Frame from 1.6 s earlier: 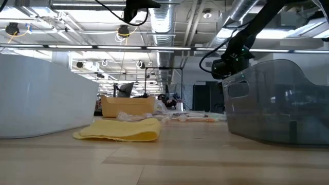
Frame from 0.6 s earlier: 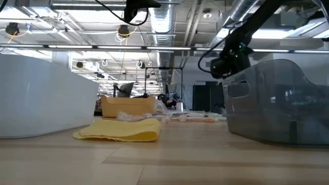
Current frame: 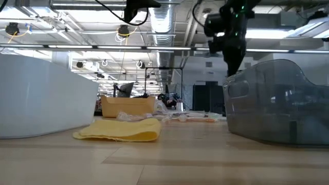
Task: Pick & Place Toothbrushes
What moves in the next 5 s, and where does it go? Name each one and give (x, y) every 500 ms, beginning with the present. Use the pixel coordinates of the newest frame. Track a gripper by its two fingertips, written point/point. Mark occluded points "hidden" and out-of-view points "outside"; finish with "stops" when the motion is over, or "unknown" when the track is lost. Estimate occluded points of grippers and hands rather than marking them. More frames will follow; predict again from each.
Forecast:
blue toothbrush in clear wrapper: (239, 83) (261, 68) (283, 53) (296, 66) (294, 82) (285, 95) (281, 104) (282, 107) stops
robot's left gripper: (160, 6)/outside (160, 7)/outside outside outside outside outside outside outside outside outside outside
robot's right gripper: (230, 79)/(230, 79) (244, 49)/(244, 49) (283, 49)/(282, 50) (309, 81)/(307, 81) (287, 86)/(286, 86) (298, 111)/(295, 111) (317, 120)/(305, 119) (296, 74)/(280, 76) (252, 40)/(245, 45) (224, 44)/(225, 48) (222, 60)/(226, 61)

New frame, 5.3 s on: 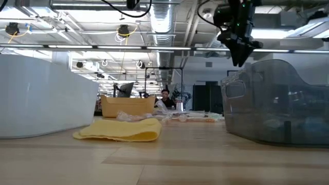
robot's left gripper: outside outside outside outside stops
robot's right gripper: (235, 66)/(239, 67) (258, 82)/(264, 82) (268, 93)/(267, 93) (265, 105)/(263, 104) (265, 110)/(264, 108) (264, 113)/(264, 110) (263, 121)/(262, 118) (247, 116)/(247, 114) (241, 113)/(242, 112) (243, 110)/(246, 111) (247, 110)/(249, 110)

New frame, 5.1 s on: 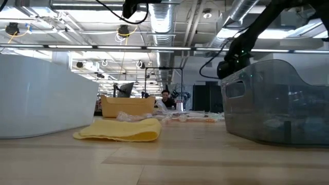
robot's right gripper: (249, 112)/(251, 111) (246, 113)/(248, 111) (246, 115)/(249, 113) (246, 116)/(248, 114) (250, 118)/(251, 116) (251, 118)/(252, 116) (257, 117)/(257, 117) (262, 115)/(262, 115) (258, 115)/(258, 115) (254, 113)/(255, 112) (242, 111)/(250, 111)

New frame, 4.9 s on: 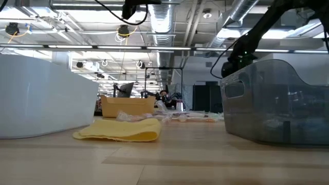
robot's left gripper: (161, 3)/outside (160, 4)/outside (160, 4)/outside (160, 4)/outside (160, 1)/outside outside outside (161, 2)/outside outside outside outside
robot's right gripper: (243, 111)/(250, 111) (246, 116)/(260, 115) (247, 117)/(260, 116) (248, 120)/(260, 120) (250, 123)/(257, 122) (256, 122)/(258, 122) (246, 99)/(246, 99) (221, 52)/(221, 53) outside outside outside

